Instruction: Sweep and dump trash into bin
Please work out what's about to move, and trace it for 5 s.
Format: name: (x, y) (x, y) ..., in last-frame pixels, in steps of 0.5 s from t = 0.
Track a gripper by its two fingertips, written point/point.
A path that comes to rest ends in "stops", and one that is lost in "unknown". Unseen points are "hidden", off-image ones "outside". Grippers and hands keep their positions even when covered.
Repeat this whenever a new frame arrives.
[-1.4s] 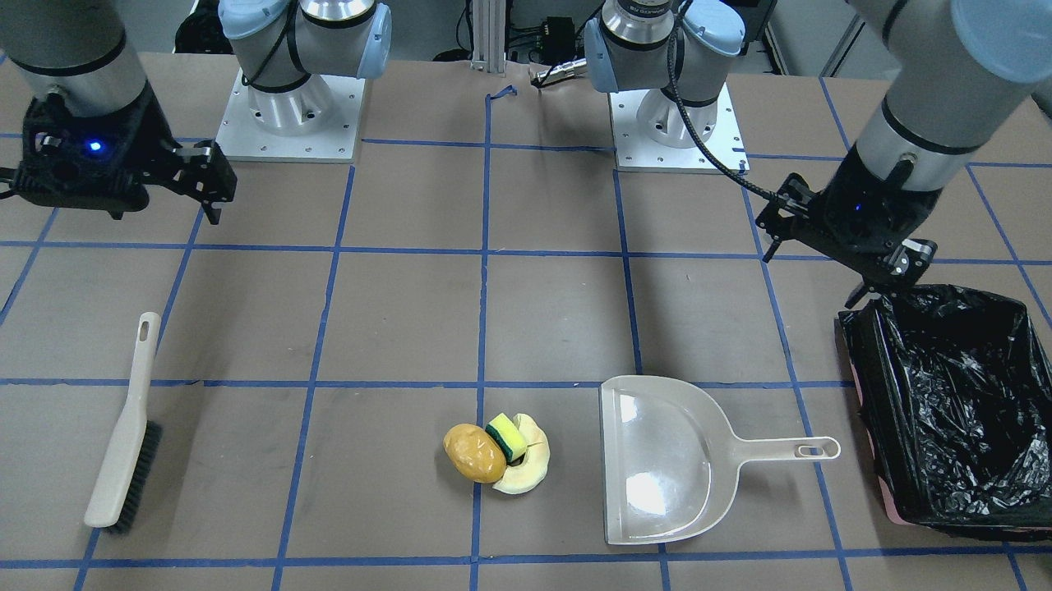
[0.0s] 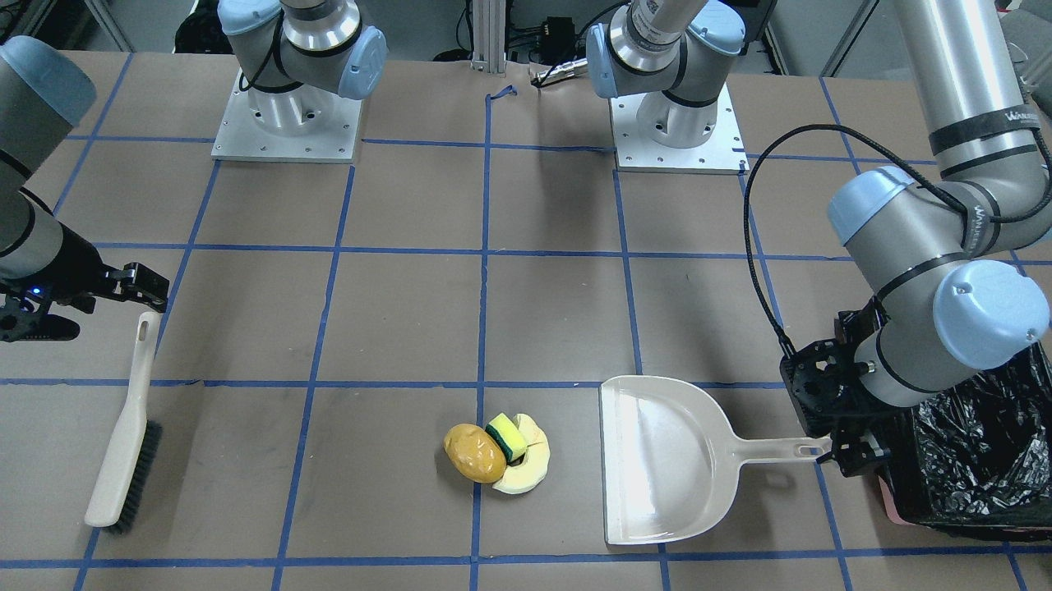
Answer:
white hand brush: (125, 437) (125, 437) (125, 437) (125, 437) (125, 437) (125, 437) (123, 438) (133, 439) (168, 442) (202, 445) (255, 440)
robot's left gripper: (819, 458)/(792, 393) (814, 469)/(790, 404) (811, 474)/(787, 409) (807, 473)/(784, 410) (801, 476)/(780, 416) (794, 472)/(778, 425) (790, 464)/(782, 441) stops
robot's right gripper: (164, 308)/(97, 308) (169, 338)/(105, 338) (173, 349)/(119, 349) (172, 353)/(125, 352) (167, 357)/(124, 356) (169, 358)/(132, 357) (161, 360)/(137, 359) (157, 360)/(139, 359) (165, 360)/(147, 360) (244, 365)/(227, 365) (329, 357)/(312, 356)

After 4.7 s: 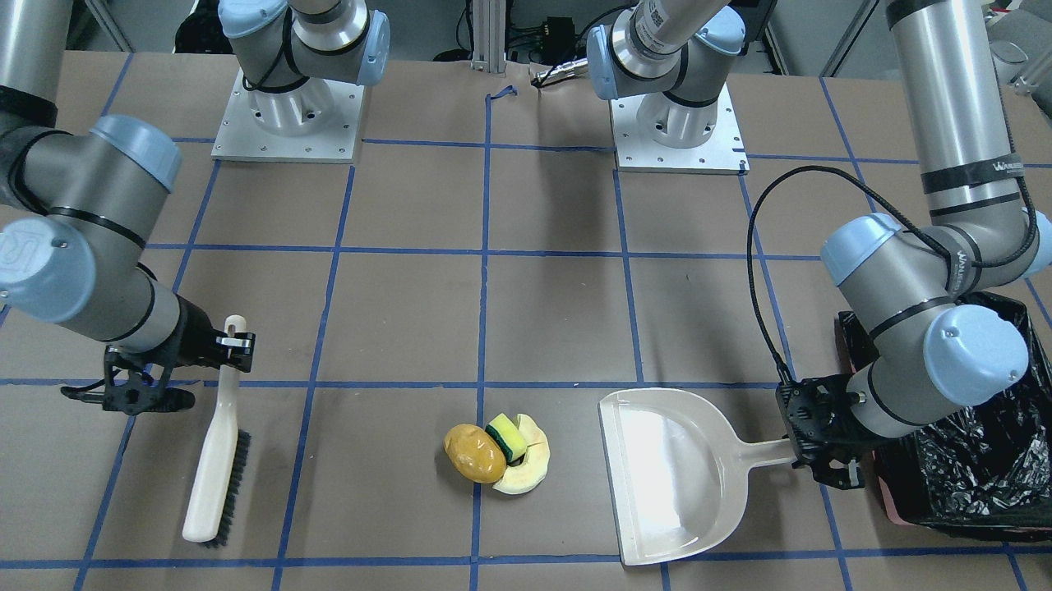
white hand brush: (219, 447) (286, 435) (353, 423) (420, 411) (460, 418) (498, 426) (536, 433) (572, 432) (605, 423) (634, 412) (634, 407)
orange-brown potato: (473, 453) (473, 453) (473, 453) (473, 453) (501, 466) (529, 479) (559, 493) (591, 510) (612, 518) (628, 522) (628, 522)
yellow-green sponge: (506, 437) (506, 437) (506, 437) (506, 437) (530, 443) (555, 450) (581, 457) (607, 463) (633, 468) (657, 471) (657, 471)
pale yellow curved fruit piece: (526, 458) (526, 458) (526, 458) (526, 458) (551, 466) (577, 475) (604, 483) (631, 484) (656, 488) (679, 492) (679, 492)
robot's right gripper: (289, 362)/(271, 362) (360, 350)/(344, 347) (416, 334)/(399, 331) (452, 329)/(436, 327) (486, 335)/(471, 332) (538, 347)/(522, 343) (572, 348)/(555, 344) (604, 351)/(587, 347) (636, 344)/(619, 341) (664, 328)/(647, 326) (665, 318)/(648, 316)

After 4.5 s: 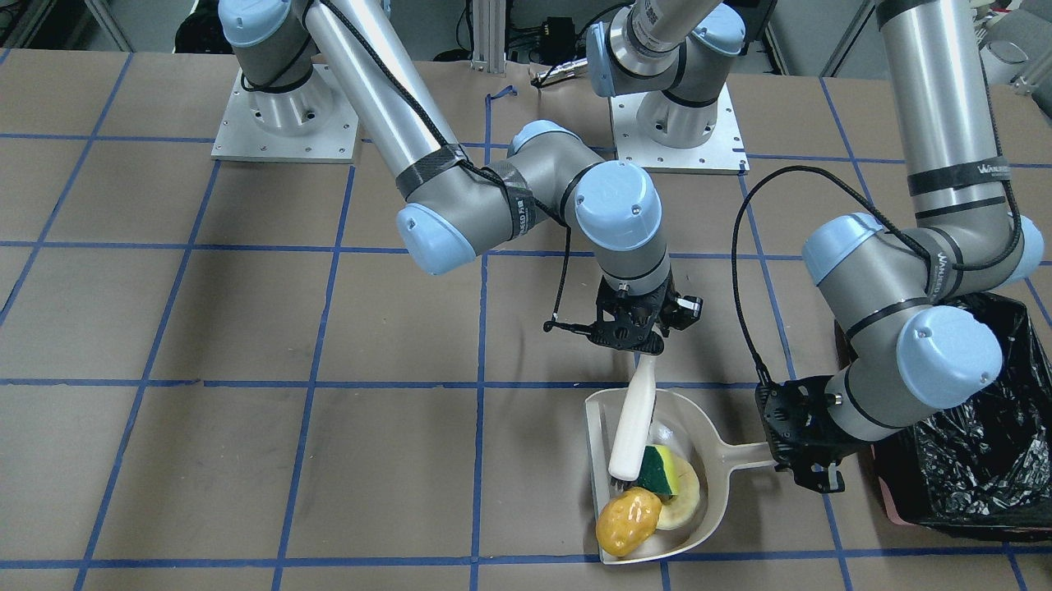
white hand brush: (634, 412) (634, 407) (599, 407) (490, 416) (381, 425) (240, 423) (115, 419) (116, 424) stops
white dustpan: (671, 471) (671, 471) (673, 472) (681, 474) (689, 476) (771, 452) (866, 423) (941, 400) (993, 367) (1021, 323) (1023, 301)
orange-brown potato: (628, 522) (628, 522) (631, 523) (642, 526) (652, 530) (750, 512) (864, 490) (963, 461) (1022, 423) (1038, 374) (1030, 348)
yellow-green sponge: (657, 471) (657, 471) (660, 472) (669, 474) (677, 476) (763, 451) (863, 421) (948, 393) (1003, 358) (1026, 314) (1027, 292)
pale yellow curved fruit piece: (679, 492) (679, 492) (682, 493) (692, 496) (702, 499) (790, 473) (893, 442) (978, 411) (1030, 373) (1046, 327) (1046, 305)
robot's left gripper: (778, 467)/(771, 443) (778, 467)/(771, 443) (779, 467)/(772, 444) (781, 469)/(773, 445) (815, 459)/(805, 435) (898, 423)/(884, 398) (986, 381)/(967, 357) (1050, 341)/(1029, 320) outside outside outside
robot's right gripper: (662, 329)/(645, 326) (665, 321)/(648, 318) (650, 298)/(632, 295) (537, 313)/(518, 309) (360, 336)/(340, 332) (197, 321)/(177, 319) (154, 336)/(134, 336) (145, 343)/(127, 343) (150, 347)/(132, 347) stops

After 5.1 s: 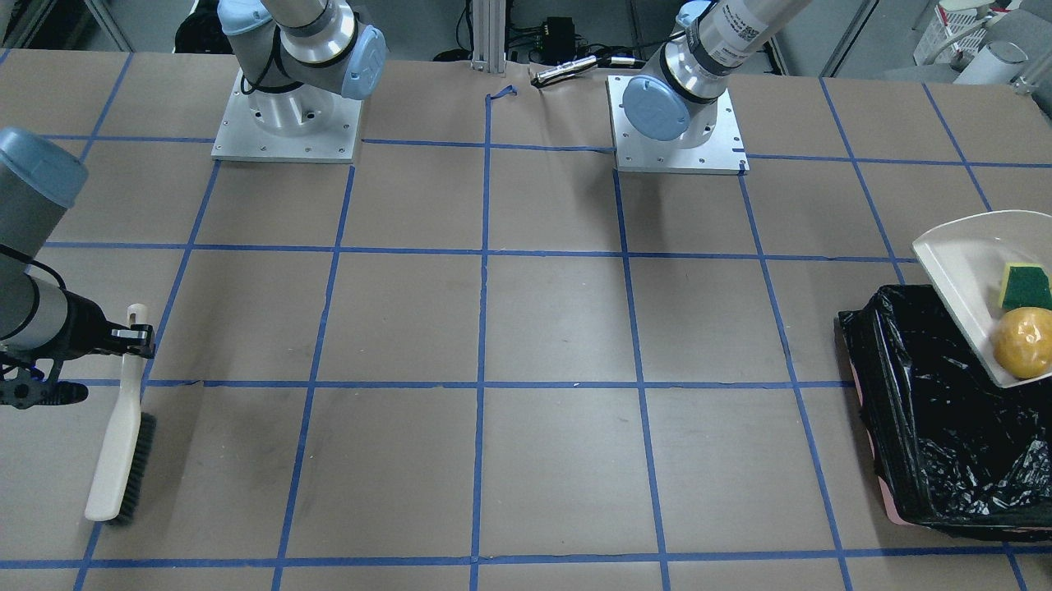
white dustpan: (1022, 295) (1018, 294) (1015, 292) (1012, 292) (1010, 295) (1017, 296) (1027, 297) (1032, 300) (1037, 302) (1033, 308) (939, 353)
orange-brown potato: (1026, 341) (1008, 341) (990, 340) (964, 344) (928, 353) (912, 348) (902, 341) (903, 341) (904, 341) (904, 341) hidden
yellow-green sponge: (1026, 287) (1017, 289) (1009, 291) (995, 298) (976, 310) (949, 342) (923, 374) (921, 382) (918, 390) (916, 397) hidden
pale yellow curved fruit piece: (1045, 300) (1039, 305) (1032, 310) (1020, 319) (1001, 332) (993, 337) (985, 342) (965, 356) (945, 370) (927, 382) hidden
robot's right gripper: (153, 352)/(136, 351) (154, 352)/(137, 352) (159, 353)/(123, 352) (151, 351)/(87, 349) (77, 341)/outside (114, 288)/(27, 282) (230, 279)/(145, 276) (263, 268)/(180, 269) (264, 261)/(183, 261) (262, 246)/(179, 246) (261, 244)/(177, 243)

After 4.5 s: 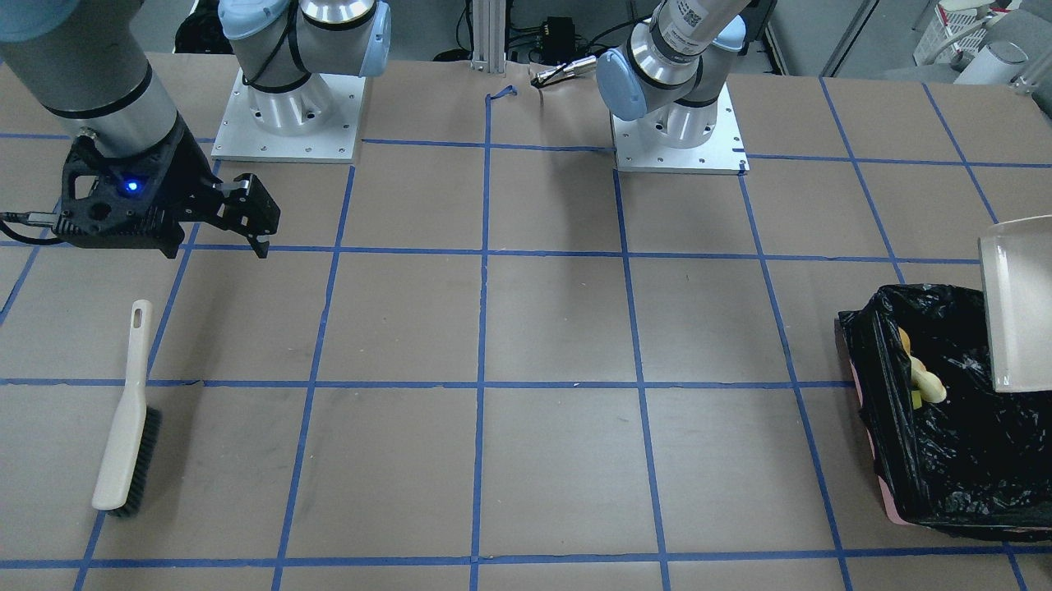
white dustpan: (1042, 304) (948, 349) (853, 394) (759, 439) (723, 450) (692, 460) (666, 468) stops
yellow-green sponge: (916, 397) hidden hidden hidden hidden hidden hidden hidden hidden (922, 430) (922, 430)
pale yellow curved fruit piece: (927, 382) hidden hidden hidden hidden hidden hidden hidden hidden (934, 414) (934, 414)
robot's left gripper: outside outside (1014, 399)/(1004, 372) (862, 462)/(855, 435) (797, 488)/(791, 462) (781, 488)/(777, 463) (776, 481)/(772, 455) (794, 499)/(782, 449) (825, 453)/(796, 400) (821, 352)/(761, 296) (770, 249)/(691, 218)

